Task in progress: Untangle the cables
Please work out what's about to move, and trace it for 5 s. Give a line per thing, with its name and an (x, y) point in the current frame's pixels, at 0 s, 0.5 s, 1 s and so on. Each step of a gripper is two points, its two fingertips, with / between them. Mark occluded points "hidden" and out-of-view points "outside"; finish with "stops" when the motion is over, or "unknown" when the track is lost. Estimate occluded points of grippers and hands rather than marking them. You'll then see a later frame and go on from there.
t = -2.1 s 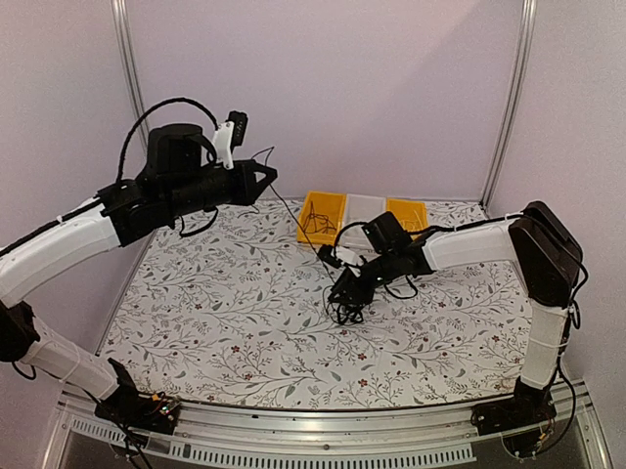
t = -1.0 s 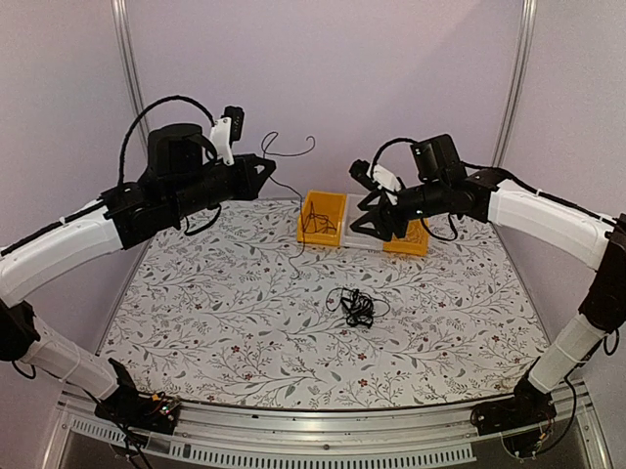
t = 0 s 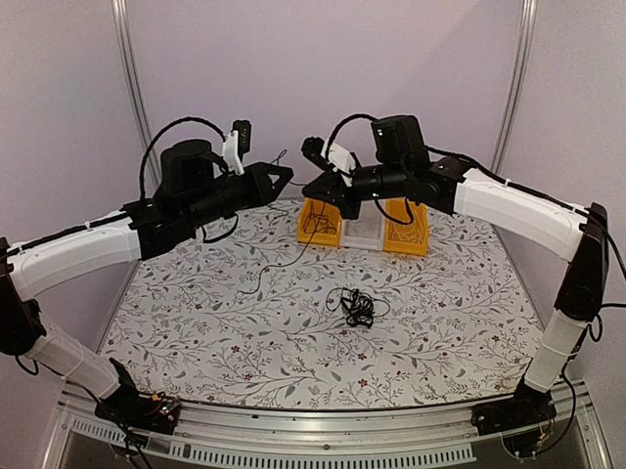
thin black cable: (296, 231) (336, 205) (365, 187) (366, 190) (379, 188) (384, 184) (388, 186) (365, 208) (362, 215) (360, 221) (359, 228)
robot's left gripper: (286, 174)/(291, 173) (254, 218)/(270, 215) (235, 231)/(252, 228) (233, 236)/(250, 233) (233, 237)/(250, 233) (235, 239)/(251, 235) (237, 242)/(254, 237) (234, 250)/(251, 245) (233, 251)/(249, 246) (234, 254)/(250, 249) (237, 255)/(254, 251)
robot's right gripper: (305, 193)/(305, 192) (346, 148)/(346, 148) (373, 151)/(373, 151) (376, 151)/(376, 151) (394, 145)/(394, 145) (405, 143)/(405, 143) (399, 148)/(399, 148) (367, 177)/(367, 177) (365, 205)/(365, 205) (363, 223)/(363, 223) (359, 235)/(359, 235)

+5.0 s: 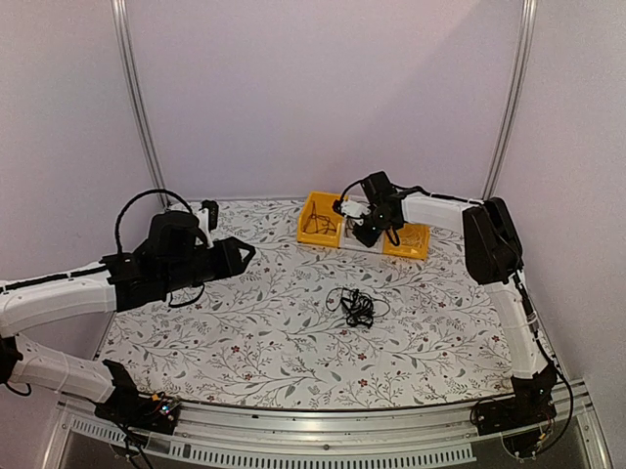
thin black cable: (358, 304) (358, 304) (358, 304) (358, 304) (358, 304) (358, 304) (335, 263) (311, 191) (314, 154) (340, 166) (363, 188)
thin dark wire: (356, 305) (356, 305) (356, 305) (356, 305) (356, 305) (356, 305) (355, 306) (346, 308) stops
thick flat black cable: (358, 309) (358, 309) (358, 309) (358, 309) (358, 309) (358, 309) (354, 308) (346, 322) (343, 327) stops
robot's left gripper: (237, 255)/(253, 250) (242, 254)/(258, 250) (245, 256)/(261, 252) (253, 272)/(269, 272) (247, 271)/(263, 270) (240, 275)/(256, 273) (251, 255)/(269, 257) (302, 226)/(320, 235) (305, 276)/(320, 285) (261, 272)/(280, 280) (247, 278)/(266, 285)
robot's right gripper: (359, 235)/(359, 235) (367, 245)/(373, 235) (376, 226)/(380, 217) (356, 281)/(356, 272) (347, 298)/(345, 287) (345, 300)/(342, 290) (319, 230)/(319, 230) (313, 120)/(313, 120) (313, 97)/(313, 97) (355, 128)/(355, 128) (373, 138)/(373, 138)

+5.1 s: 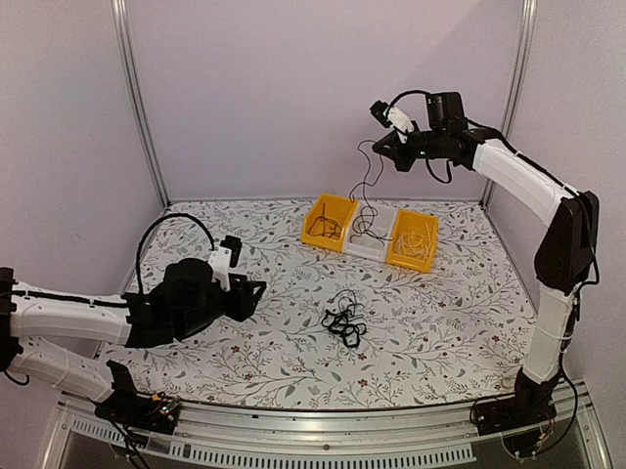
thin black cable: (368, 193) (371, 212) (369, 228) (369, 233) (368, 233) (369, 232) hidden hidden (369, 232) stops
robot's left gripper: (246, 279)/(265, 285) (241, 279)/(260, 284) (238, 284)/(257, 288) (238, 284)/(257, 288) (239, 285)/(258, 288) (249, 293)/(268, 298) (257, 289)/(275, 294) (248, 291)/(266, 296) (247, 292)/(265, 296) (258, 288)/(276, 294) (265, 286)/(283, 293)
robot's right gripper: (374, 148)/(375, 148) (376, 176)/(376, 176) (374, 215)/(374, 215) (367, 235)/(367, 235) (367, 242)/(372, 235) (368, 239)/(372, 232) (341, 290)/(343, 282) (333, 305)/(335, 294) (329, 295)/(329, 295) (317, 222)/(317, 222) (348, 275)/(352, 267)

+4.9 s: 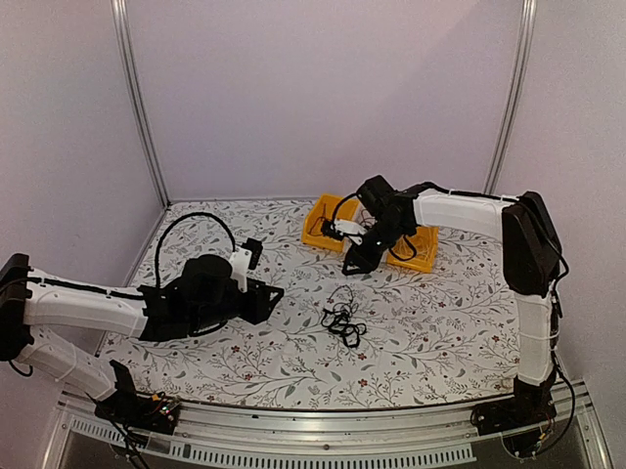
thin dark wire: (341, 307) (341, 307) (341, 301) (326, 215) (329, 163) (336, 115) (332, 137) (339, 168) (320, 187) (310, 195) (310, 196)
thick flat black cable: (343, 327) (343, 327) (343, 327) (341, 302) (332, 307) (323, 318) stops
robot's left gripper: (265, 286)/(283, 293) (262, 288)/(280, 295) (270, 281)/(290, 288) (317, 243)/(339, 254) (333, 263)/(334, 263) (300, 310)/(302, 311) (277, 291)/(293, 299) (268, 250)/(288, 257) (288, 231)/(309, 238) (287, 233)/(304, 238) (289, 229)/(300, 231)
robot's right gripper: (345, 272)/(350, 264) (347, 291)/(352, 285) (338, 277)/(338, 277) (319, 180)/(319, 180) (321, 120)/(321, 120) (355, 46)/(355, 46) (344, 87)/(344, 87) (339, 122)/(339, 122) (316, 153)/(316, 153) (309, 149)/(309, 149) (308, 151)/(308, 151)

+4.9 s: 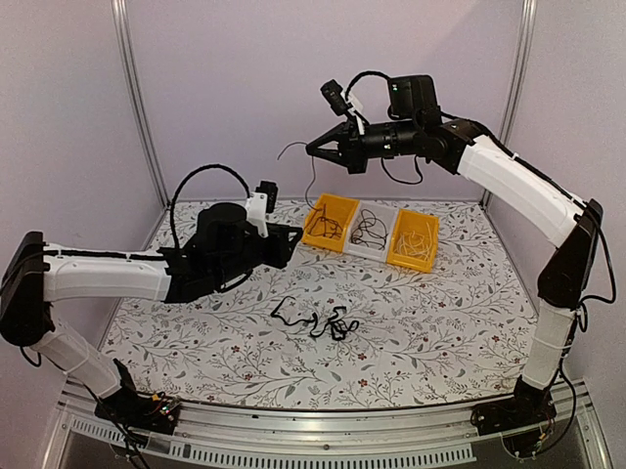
thin dark wire: (310, 195) (309, 196) (293, 198) (324, 181) (333, 174) (338, 191) (326, 193) (325, 168) (328, 185) (327, 212) (327, 224)
robot's left gripper: (288, 229)/(300, 231) (296, 233)/(296, 233) (235, 278)/(235, 278) (208, 291)/(222, 289) (216, 279)/(233, 278) (217, 278)/(234, 277) (219, 280)/(236, 279) stops
robot's right gripper: (308, 151)/(308, 151) (308, 151)/(308, 151) (356, 101)/(356, 101) (351, 114)/(351, 114) (347, 106)/(347, 106) (340, 126)/(340, 126) (338, 137)/(338, 137) (339, 93)/(339, 93) (343, 115)/(343, 115) (339, 183)/(339, 183) (336, 210)/(336, 210)

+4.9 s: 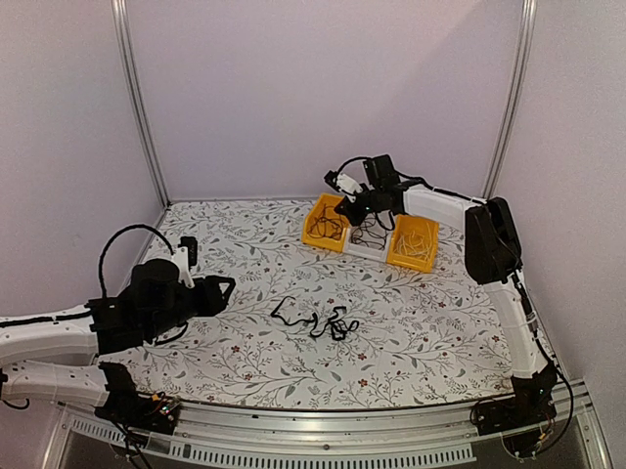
thick flat black cable: (321, 321) (321, 321) (321, 321) (321, 321) (321, 321) (319, 319) (305, 255) (325, 227) (357, 177) (390, 130) (394, 163)
robot's left gripper: (218, 285)/(234, 282) (221, 284)/(237, 282) (232, 292)/(250, 291) (227, 298)/(244, 296) (210, 298)/(226, 293) (215, 296)/(237, 292) (275, 248)/(305, 253) (316, 293)/(334, 302) (303, 298)/(324, 306) (292, 304)/(314, 312) (290, 307)/(312, 316)
robot's right gripper: (336, 210)/(336, 210) (335, 221)/(340, 214) (351, 219)/(357, 207) (297, 281)/(299, 268) (293, 303)/(295, 293) (289, 293)/(289, 293) (288, 167)/(288, 167) (310, 84)/(310, 84) (387, 5)/(387, 5) (406, 20)/(406, 20) (394, 78)/(394, 78)

